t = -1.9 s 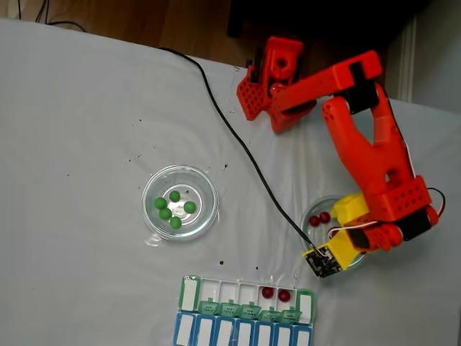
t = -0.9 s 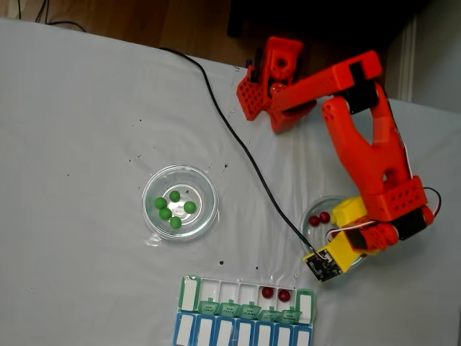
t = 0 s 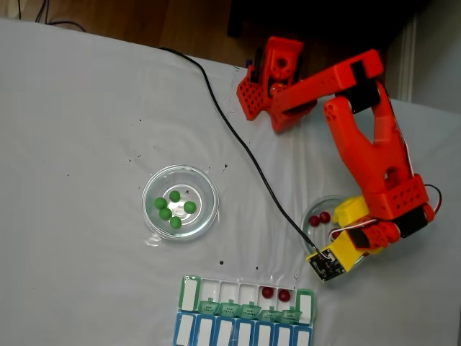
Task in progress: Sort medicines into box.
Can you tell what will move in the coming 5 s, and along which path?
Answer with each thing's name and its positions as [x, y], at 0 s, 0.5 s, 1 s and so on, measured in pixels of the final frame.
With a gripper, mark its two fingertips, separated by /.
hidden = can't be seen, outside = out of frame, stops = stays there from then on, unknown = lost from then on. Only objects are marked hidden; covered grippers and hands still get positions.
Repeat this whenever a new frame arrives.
red pill: [336, 234] [335, 234] [336, 233] hidden hidden hidden hidden [341, 225] stops
red and yellow gripper: [333, 219]/[339, 241] [332, 219]/[338, 241] [329, 220]/[337, 241] [329, 220]/[337, 241] [329, 219]/[337, 241] [328, 219]/[336, 241] [330, 215]/[338, 239] [332, 212]/[340, 237] [332, 212]/[340, 236] [330, 210]/[339, 235] [329, 207]/[339, 233]

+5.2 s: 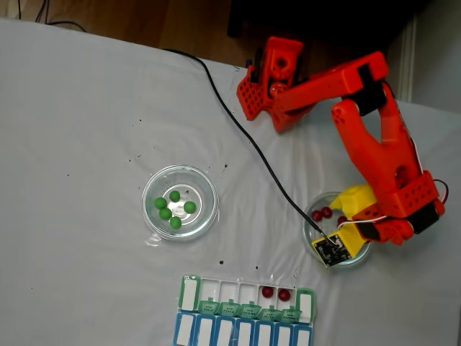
red and yellow gripper: [329, 206]/[339, 232] [330, 206]/[340, 231] [332, 206]/[341, 232] [332, 205]/[341, 230] [333, 205]/[341, 229] [333, 206]/[339, 225] [331, 207]/[336, 221] [332, 210]/[336, 225] [333, 219]/[336, 234] [325, 236]/[328, 251] [288, 255]/[290, 271]

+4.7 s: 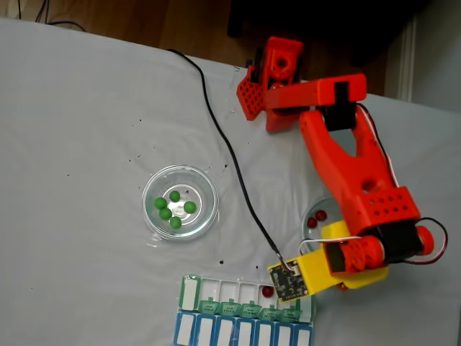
red and yellow gripper: [320, 245]/[323, 260] [271, 261]/[273, 277] [247, 273]/[248, 288] [244, 279]/[244, 294] [242, 280]/[242, 295] [242, 280]/[242, 296] [245, 275]/[245, 295] [281, 251]/[284, 272] [300, 234]/[304, 256] [312, 220]/[317, 242] [320, 209]/[327, 231]

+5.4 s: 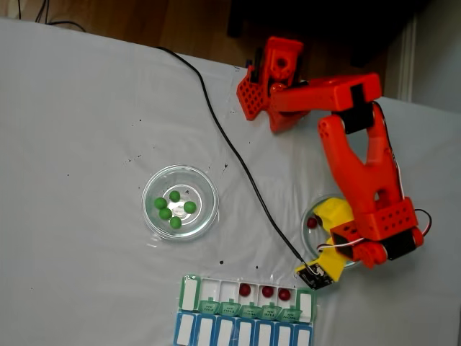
red pill: [312, 223] [312, 223] [312, 223] [312, 223] [312, 223] [311, 226] [311, 230] [311, 234] stops
red and yellow gripper: [313, 210]/[323, 231] [313, 210]/[323, 230] [315, 210]/[325, 228] [315, 210]/[323, 225] [315, 210]/[322, 224] [312, 212]/[320, 226] [311, 214]/[318, 228] [310, 217]/[317, 231] stops

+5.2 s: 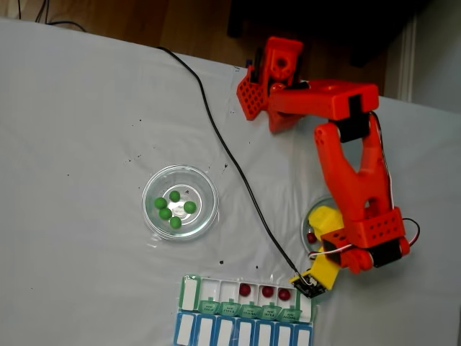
red and yellow gripper: [309, 219]/[317, 234] [309, 219]/[317, 234] [311, 223]/[317, 238] [312, 228]/[318, 243] [314, 233]/[318, 248] [292, 243]/[295, 257] [264, 253]/[266, 268] [236, 264]/[237, 279] [229, 272]/[230, 288] [226, 280]/[228, 296] [225, 280]/[227, 296]

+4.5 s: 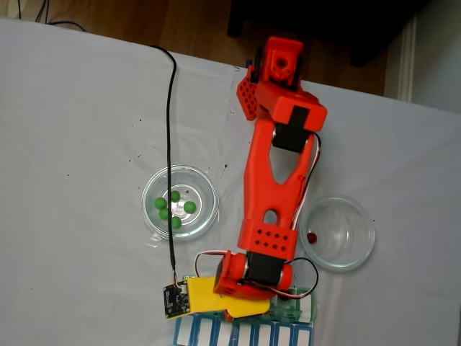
red and yellow gripper: [226, 280]/[228, 296] [225, 280]/[227, 296] [232, 273]/[234, 291] [239, 266]/[242, 285] [270, 252]/[276, 272] [310, 229]/[319, 247] [324, 219]/[332, 237] [321, 219]/[329, 238] [319, 220]/[326, 239] [311, 224]/[315, 245] [308, 221]/[313, 242]

